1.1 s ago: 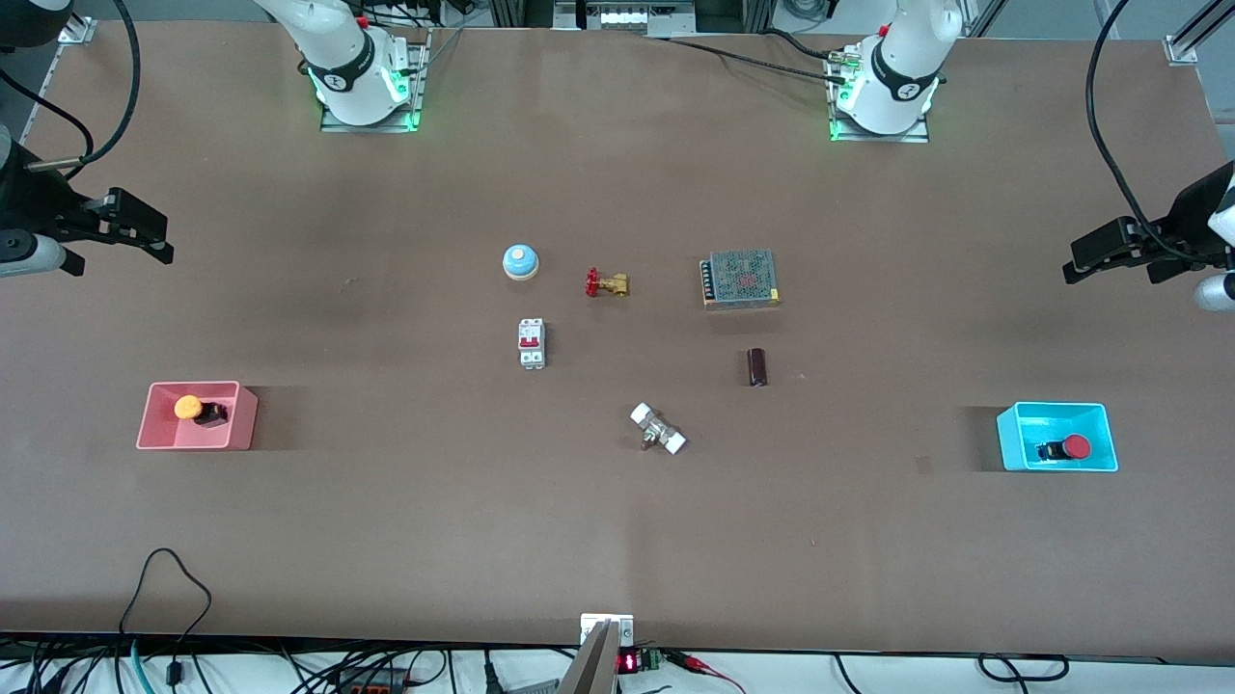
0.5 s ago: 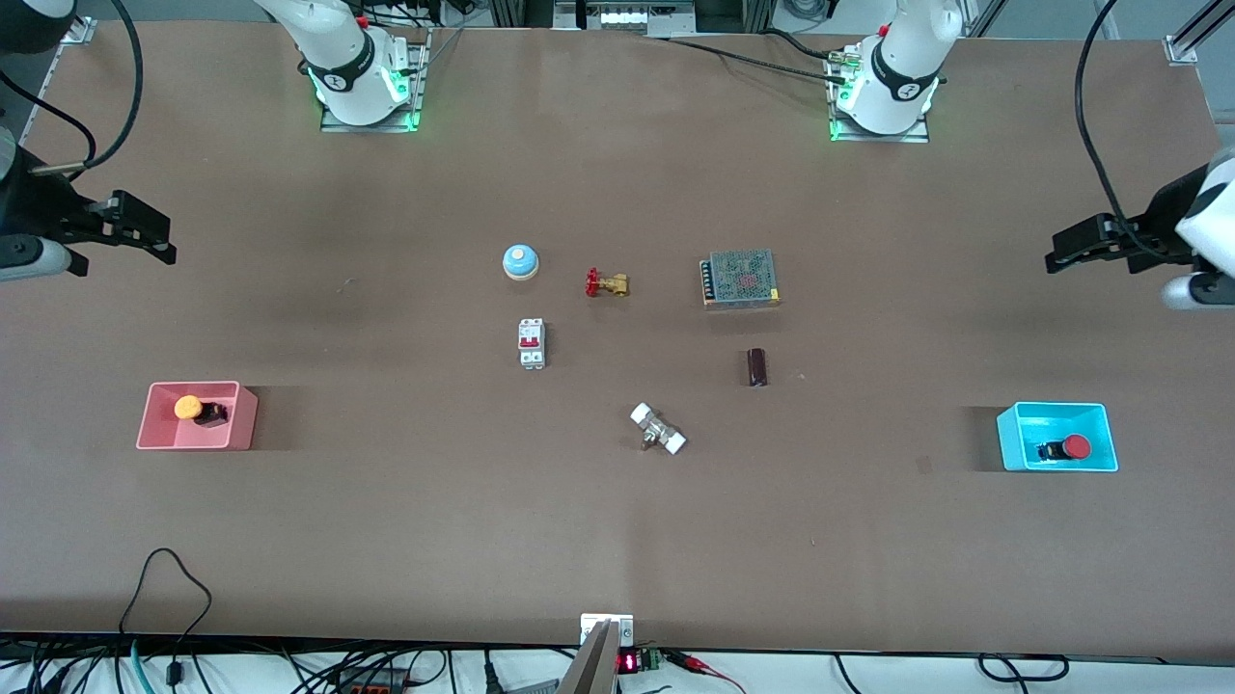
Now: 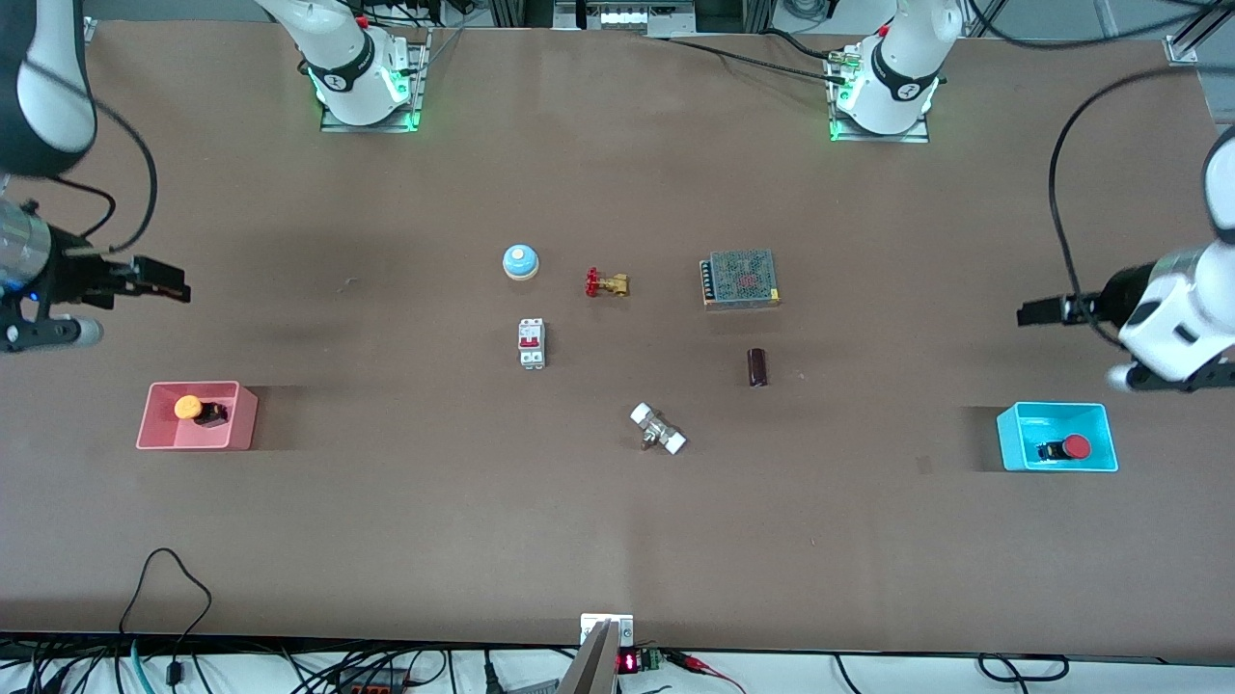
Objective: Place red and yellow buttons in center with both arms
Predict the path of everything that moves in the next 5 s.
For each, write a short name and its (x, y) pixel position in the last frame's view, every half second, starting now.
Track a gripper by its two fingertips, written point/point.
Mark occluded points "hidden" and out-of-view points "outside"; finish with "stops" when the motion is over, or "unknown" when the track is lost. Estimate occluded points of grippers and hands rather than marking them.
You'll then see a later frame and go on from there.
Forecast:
yellow push button: (201, 411) (201, 411) (201, 411) (201, 411) (201, 411) (201, 411) (201, 411) (199, 412) (189, 398) (175, 373) (310, 345)
red push button: (1065, 447) (1065, 447) (1065, 447) (1065, 447) (1065, 447) (1065, 447) (1065, 447) (1076, 451) (1087, 428) (1093, 387) (1027, 371)
robot's left gripper: (1021, 318)/(1085, 315) (1025, 380)/(1079, 370) (1042, 422)/(1091, 413) (1036, 434)/(1085, 429) (1037, 439)/(1086, 436) (1038, 443)/(1084, 442) (1043, 444)/(1070, 443) (1051, 448)/(1073, 448) (1076, 433)/(1100, 433) (1072, 379)/(1096, 380) (1004, 363)/(1026, 364)
robot's right gripper: (115, 303)/(184, 296) (131, 358)/(197, 350) (116, 397)/(181, 388) (128, 413)/(191, 404) (145, 412)/(204, 405) (155, 416)/(212, 407) (161, 419)/(217, 411) (177, 421)/(214, 415) (189, 423)/(211, 419) (168, 384)/(191, 379) (319, 356)/(341, 355)

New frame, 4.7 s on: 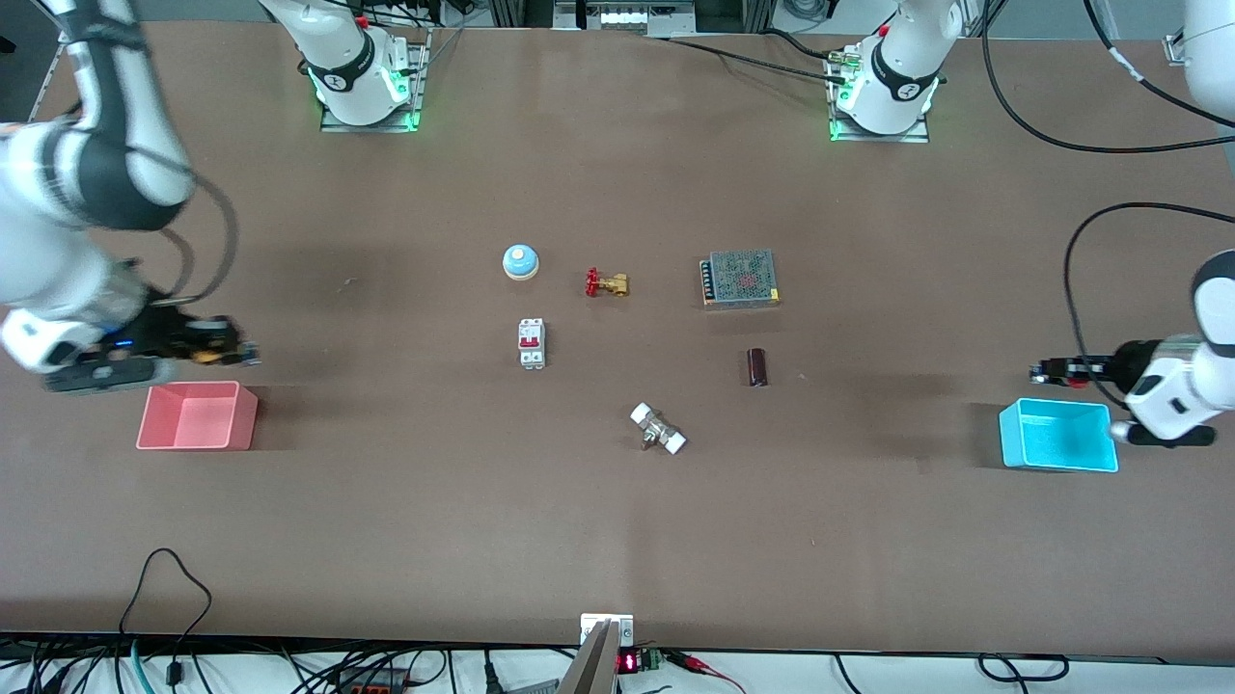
yellow push button: (224, 353) (372, 339) (417, 336) (434, 335) stops
red push button: (1061, 374) (1002, 368) (953, 359) (914, 355) (902, 358) stops
robot's left gripper: (1041, 367)/(1063, 368) (983, 363)/(1004, 363) (936, 354)/(957, 354) (899, 352)/(919, 351) (887, 356)/(907, 355) (882, 361)/(922, 358) (914, 384)/(964, 380) (977, 391)/(1035, 386) (1016, 381)/(1086, 377) (1070, 322)/(1145, 319) (1068, 286)/(1144, 283)
robot's right gripper: (217, 360)/(240, 357) (364, 346)/(385, 346) (409, 343)/(428, 344) (423, 342)/(442, 343) (425, 344)/(444, 344) (426, 344)/(448, 345) (404, 349)/(454, 352) (343, 345)/(401, 353) (143, 271)/(217, 275) (114, 253)/(188, 259) (119, 247)/(193, 254)

